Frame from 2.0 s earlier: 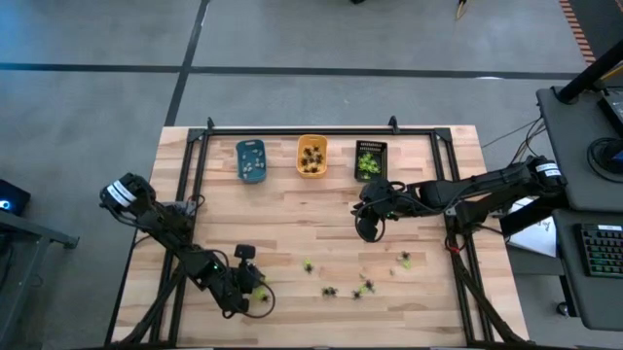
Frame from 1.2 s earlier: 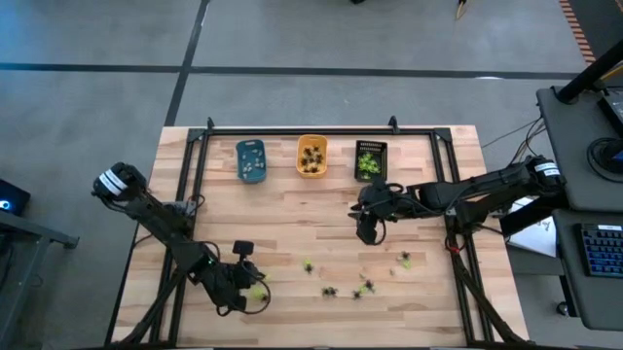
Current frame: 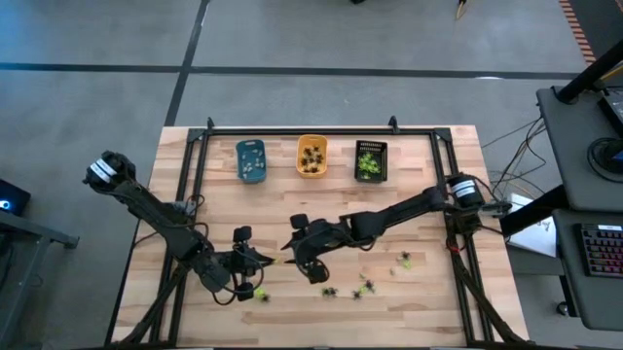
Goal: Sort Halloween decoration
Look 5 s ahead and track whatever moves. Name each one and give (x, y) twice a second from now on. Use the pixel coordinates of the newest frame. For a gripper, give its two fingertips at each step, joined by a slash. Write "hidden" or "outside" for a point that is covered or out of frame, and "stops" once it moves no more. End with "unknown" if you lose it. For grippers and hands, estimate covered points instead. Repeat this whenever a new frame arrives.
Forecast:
green toy spider: (277, 261) (277, 260) (277, 259) (276, 258) hidden hidden (371, 164) stops
robot's left gripper: (275, 261)/(275, 261) (275, 261)/(275, 261) (275, 259)/(275, 259) (273, 253)/(273, 259) (269, 249)/(270, 257) (269, 249)/(270, 257) (269, 248)/(271, 255) (269, 254)/(270, 262) (250, 267)/(252, 273) (236, 276)/(239, 282) (226, 276)/(231, 281)
robot's right gripper: (286, 262)/(282, 251) (281, 263)/(278, 254) (279, 258)/(278, 258) (281, 256)/(281, 256) (320, 195)/(320, 195) (364, 157)/(364, 157) (367, 153)/(368, 152) (366, 151)/(368, 149) (355, 162)/(357, 160) (339, 200)/(340, 196) (334, 211)/(335, 208)

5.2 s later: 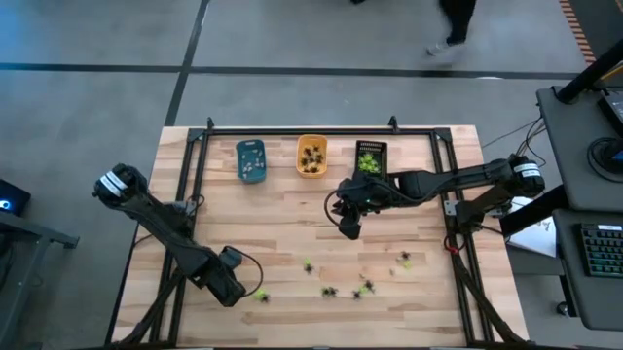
robot's left gripper: (223, 278)/(227, 283) (224, 277)/(227, 281) (228, 278)/(229, 279) (271, 274)/(271, 274) (279, 217)/(279, 218) (254, 161)/(255, 161) (249, 155)/(249, 155) (253, 157)/(254, 159) (249, 155)/(252, 159) (246, 156)/(250, 160) (280, 191)/(282, 197)
robot's right gripper: (332, 211)/(333, 207) (332, 211)/(333, 207) (332, 213)/(333, 209) (329, 233)/(329, 229) stops

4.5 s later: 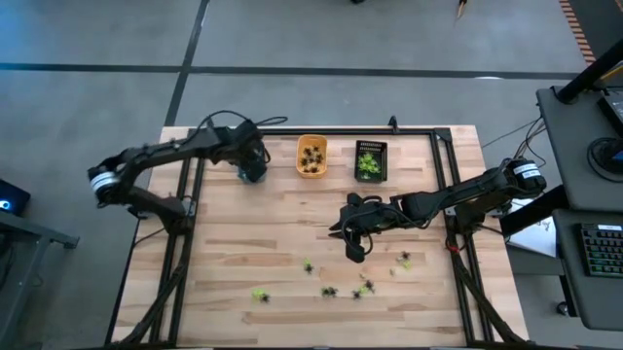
robot's left gripper: (246, 156)/(250, 160) (280, 191)/(282, 197) (294, 237)/(295, 243) (302, 254)/(302, 260) (305, 268)/(305, 274) stops
robot's right gripper: (329, 235)/(330, 231) (329, 235)/(330, 232) (330, 245)/(332, 242) (325, 259)/(327, 256) (317, 267)/(319, 264) (316, 269)/(318, 266) (315, 269)/(317, 266) (316, 266)/(318, 262) (311, 266)/(315, 260) (311, 265)/(315, 259) (306, 271)/(309, 267)

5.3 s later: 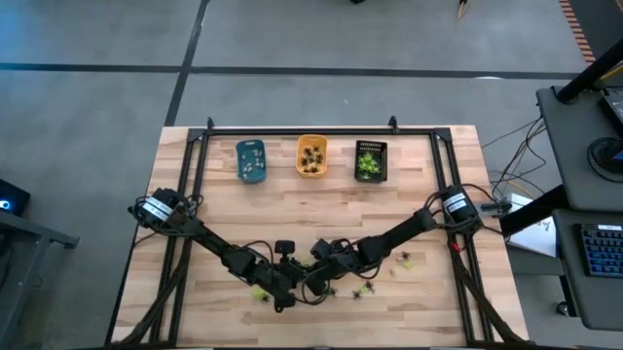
black toy spider: (309, 268) (310, 269) (318, 255) hidden hidden hidden hidden hidden hidden (311, 161) (311, 161)
robot's left gripper: (306, 269)/(306, 275) (301, 266)/(301, 276) (293, 259)/(293, 268) (279, 243)/(279, 253) (272, 236)/(274, 246) (272, 234)/(274, 244) (273, 235)/(275, 245) (274, 236)/(276, 246) (280, 242)/(282, 252) (291, 254)/(293, 263) (299, 264)/(300, 271)
robot's right gripper: (308, 270)/(308, 269) (310, 271)/(310, 271) (320, 255)/(320, 255) (316, 199)/(316, 199) (317, 149)/(317, 149) (311, 151)/(313, 149) (308, 153)/(314, 148) (320, 175)/(324, 169) (322, 224)/(325, 217) (325, 255)/(328, 248) (324, 263)/(327, 258)

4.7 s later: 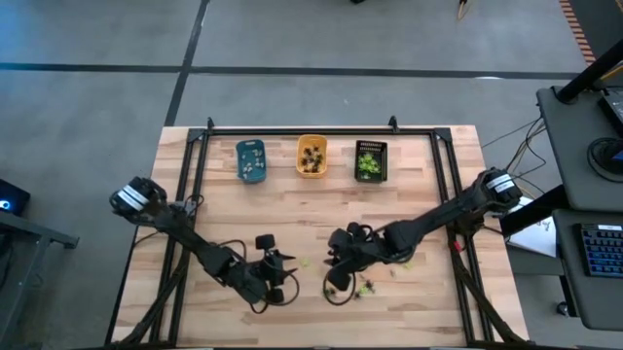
robot's right gripper: (326, 261)/(328, 254) (324, 264)/(327, 259) (313, 264)/(317, 259) (313, 262)/(317, 258) (313, 263)/(317, 258) (314, 268)/(313, 259) (310, 269)/(310, 255) (309, 262)/(309, 254) (308, 257)/(309, 254) stops

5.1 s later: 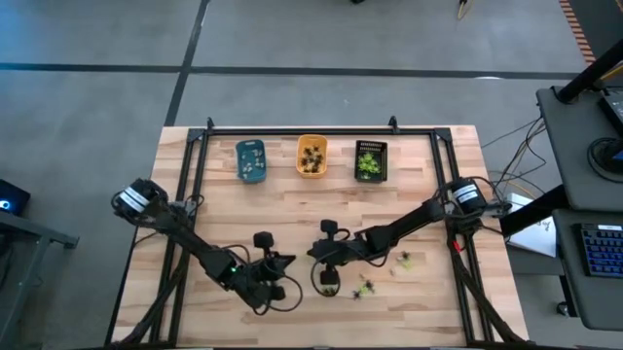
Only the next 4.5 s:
robot's left gripper: (295, 256)/(295, 256) (292, 257)/(292, 257) (304, 256)/(304, 256) (306, 255)/(306, 255) stops
robot's right gripper: (307, 253)/(307, 253) (313, 250)/(313, 250) (318, 257)/(320, 253) (315, 257)/(321, 249) (312, 254)/(319, 246) stops

